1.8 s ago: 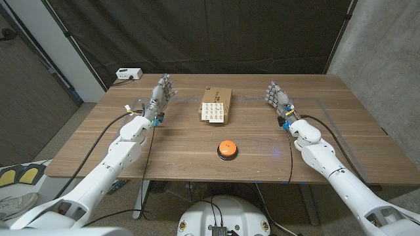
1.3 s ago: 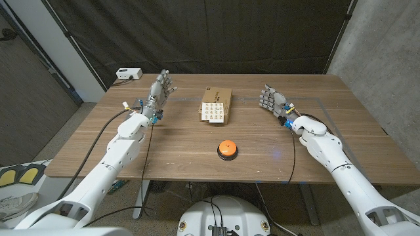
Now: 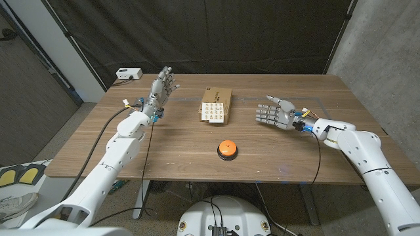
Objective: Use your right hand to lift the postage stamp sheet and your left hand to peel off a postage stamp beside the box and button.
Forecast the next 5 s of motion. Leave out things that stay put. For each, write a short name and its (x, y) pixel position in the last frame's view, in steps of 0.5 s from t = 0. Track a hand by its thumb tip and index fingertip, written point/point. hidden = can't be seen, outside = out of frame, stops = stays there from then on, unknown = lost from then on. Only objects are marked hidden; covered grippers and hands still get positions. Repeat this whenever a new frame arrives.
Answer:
left robot hand: (179, 85)/(171, 68) (183, 86)/(175, 68) (184, 85)/(176, 68) (184, 85)/(175, 67) (182, 85)/(174, 67) (181, 84)/(173, 66) (180, 83)/(171, 64) (178, 81)/(169, 62) (178, 80)/(169, 61) stops
right robot hand: (267, 96)/(258, 106) (264, 102)/(254, 113) (260, 107)/(249, 119) (253, 110)/(241, 122) (244, 111)/(233, 124) (237, 111)/(226, 124) (232, 110)/(222, 124) (230, 109)/(222, 123) (229, 109)/(222, 123) (228, 109)/(220, 123) (226, 109)/(218, 123)

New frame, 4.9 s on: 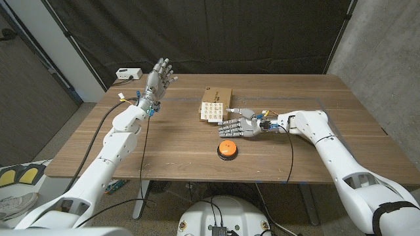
white postage stamp sheet: (212, 111) (212, 111) (212, 111) (212, 111) (214, 110) (218, 107) stops
left robot hand: (177, 78)/(168, 59) (177, 75)/(167, 56) (177, 73)/(166, 54) (176, 72)/(165, 53) (175, 71)/(164, 52) (175, 71)/(163, 52) (177, 70)/(166, 51) (180, 69)/(169, 49) (182, 67)/(172, 48) stops
right robot hand: (226, 109)/(218, 123) (225, 109)/(219, 124) (223, 109)/(219, 124) (219, 109)/(215, 124) (219, 107)/(215, 121) (222, 105)/(217, 116) (228, 102)/(226, 113) (234, 101)/(234, 113) (239, 101)/(242, 113) (237, 105)/(240, 117) (235, 107)/(237, 120)

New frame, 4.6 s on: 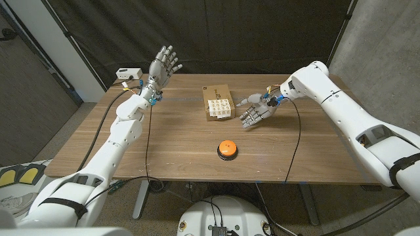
white postage stamp sheet: (220, 108) (220, 108) (219, 109) (218, 109) (217, 110) (217, 111) (217, 111) (216, 112) (214, 111) (219, 101) (228, 87)
small postage stamp: (213, 106) (213, 106) (212, 106) (211, 106) (211, 106) (211, 106) (211, 106) (211, 106) (210, 105) (216, 96) (226, 82)
right robot hand: (236, 106)/(240, 117) (234, 107)/(236, 120) (232, 108)/(233, 120) (230, 107)/(230, 119) (228, 106)/(227, 118) (227, 107)/(225, 117) (225, 111)/(224, 119) (222, 115)/(221, 120) (219, 114)/(219, 118) (222, 105)/(222, 108) (229, 92)/(230, 95)

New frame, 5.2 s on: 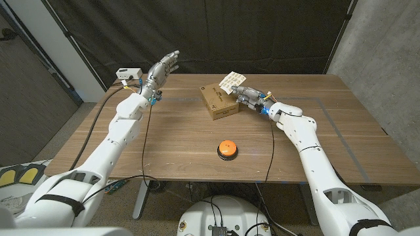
white postage stamp sheet: (232, 83) (239, 74) (241, 71) (241, 70) (241, 69) (238, 67) (234, 66) (233, 65) (230, 68) (227, 70) (226, 67)
small postage stamp: (230, 77) (237, 68) (239, 63) (239, 61) (239, 60) (236, 58) (232, 57) (231, 56) (232, 60) (231, 63) (228, 59)
left robot hand: (178, 66)/(178, 52) (189, 59)/(188, 50) (201, 61)/(200, 46) (210, 63)/(209, 45) (216, 65)/(217, 50) (222, 68)/(223, 55) (225, 70)/(227, 58) (226, 70)/(230, 59) (228, 70)/(231, 60) (226, 71)/(229, 64) (222, 68)/(224, 63)
right robot hand: (232, 87)/(233, 90) (237, 82)/(239, 83) (240, 79)/(242, 80) (239, 78)/(242, 78) (239, 77)/(242, 76) (236, 76)/(240, 74) (233, 74)/(237, 71) (230, 74)/(235, 70) (226, 74)/(231, 70) stops

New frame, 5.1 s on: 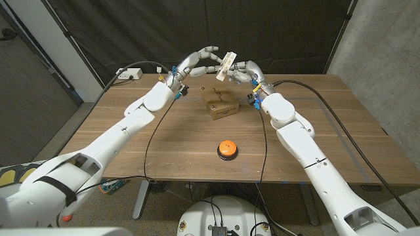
left robot hand: (221, 68)/(222, 62) (223, 67)/(224, 59) (224, 67)/(226, 60) (225, 67)/(228, 61) (224, 69)/(228, 61) (220, 69)/(224, 63) (211, 60)/(213, 58) (211, 57)/(213, 53) (214, 58)/(217, 53) (216, 61)/(220, 55) (218, 62)/(221, 57)

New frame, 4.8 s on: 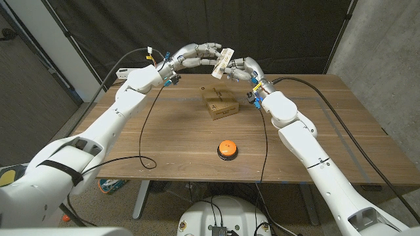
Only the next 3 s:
white postage stamp sheet: (222, 64) (222, 63) (221, 63) (220, 63) (221, 62) (226, 61) (237, 91)
small postage stamp: (222, 56) (221, 55) (220, 55) (215, 52) (204, 46) (191, 43) (184, 45)
left robot hand: (217, 63)/(221, 57) (218, 61)/(221, 56) (219, 59)/(221, 56) (215, 54)/(214, 51) (204, 48)/(202, 45) (191, 45)/(189, 43) (184, 46)/(179, 38)
right robot hand: (220, 69)/(226, 65) (220, 69)/(225, 65) (219, 69)/(224, 65) (218, 69)/(223, 65) (218, 68)/(224, 64) (222, 66)/(228, 63) (232, 70)/(231, 61)

